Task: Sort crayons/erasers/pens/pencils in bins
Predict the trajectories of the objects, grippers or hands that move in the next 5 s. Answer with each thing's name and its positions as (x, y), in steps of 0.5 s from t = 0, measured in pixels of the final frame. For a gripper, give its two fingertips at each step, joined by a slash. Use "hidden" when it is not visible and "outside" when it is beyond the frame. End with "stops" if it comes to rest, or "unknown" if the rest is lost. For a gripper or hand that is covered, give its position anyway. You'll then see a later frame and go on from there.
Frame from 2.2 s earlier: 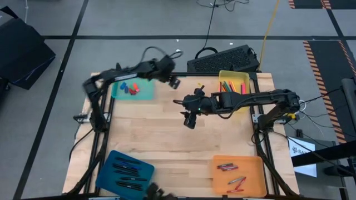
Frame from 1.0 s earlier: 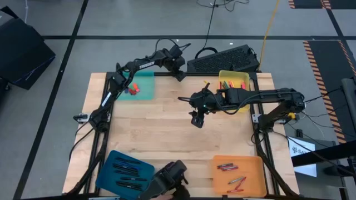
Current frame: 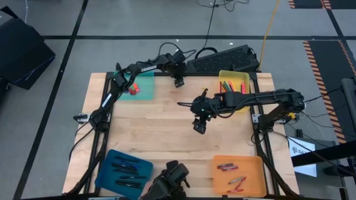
robot's left gripper: (179, 75)/(181, 81) (180, 77)/(181, 83) (179, 75)/(180, 81) (181, 77)/(181, 83) (179, 79)/(179, 79) (177, 76)/(177, 76) (174, 76)/(174, 76) (176, 75)/(176, 75) (177, 74)/(177, 74) (177, 75)/(177, 76) (176, 77)/(176, 77)
robot's right gripper: (192, 123)/(194, 116) (194, 132)/(195, 125) (194, 127)/(196, 120) (199, 136)/(200, 130) (201, 138)/(204, 132) (205, 137)/(207, 131) stops

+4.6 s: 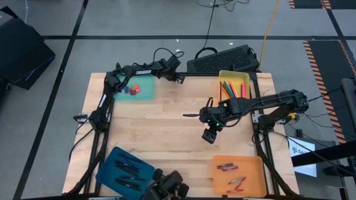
dark blue tray of pens: (125, 174) (125, 174) (125, 173) (125, 173) (125, 173) (125, 173) (125, 173) (125, 171) (126, 164) (126, 164) (126, 167)

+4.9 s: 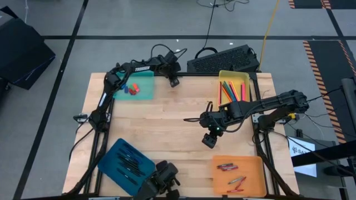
gray crayon: (177, 78) (176, 79) (176, 80) (176, 80) (176, 81) (173, 101) (165, 115) hidden hidden hidden hidden
robot's left gripper: (175, 77)/(175, 78) (174, 78)/(175, 80) (172, 81)/(174, 83) (172, 82)/(172, 82) (173, 79)/(174, 79) (170, 103)/(170, 103) (156, 119)/(156, 119) (157, 125)/(157, 125) (154, 118)/(154, 118) (143, 108)/(143, 108) (143, 101)/(143, 101)
robot's right gripper: (206, 143)/(209, 137) (206, 142)/(209, 137) (206, 143)/(209, 137) (205, 140)/(207, 134) (198, 114)/(199, 106) (187, 108)/(187, 99) (164, 125)/(165, 115) (165, 122)/(164, 113) (171, 132)/(172, 123) (194, 126)/(199, 121) (203, 127)/(205, 124)

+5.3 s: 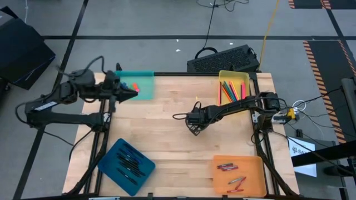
robot's left gripper: (139, 93)/(138, 93) (125, 99)/(126, 100) (128, 113)/(128, 114) (142, 120)/(142, 121) (146, 121)/(146, 121) (137, 111)/(137, 112) (131, 99)/(132, 100) (138, 100)/(138, 101) (141, 112)/(141, 114) stops
robot's right gripper: (205, 126)/(205, 125) (198, 130)/(198, 129) (226, 178)/(225, 177) (236, 174)/(235, 169) (203, 153)/(202, 150) (211, 116)/(212, 114) (222, 108)/(223, 105) (223, 116)/(223, 114) (222, 120)/(221, 117) stops

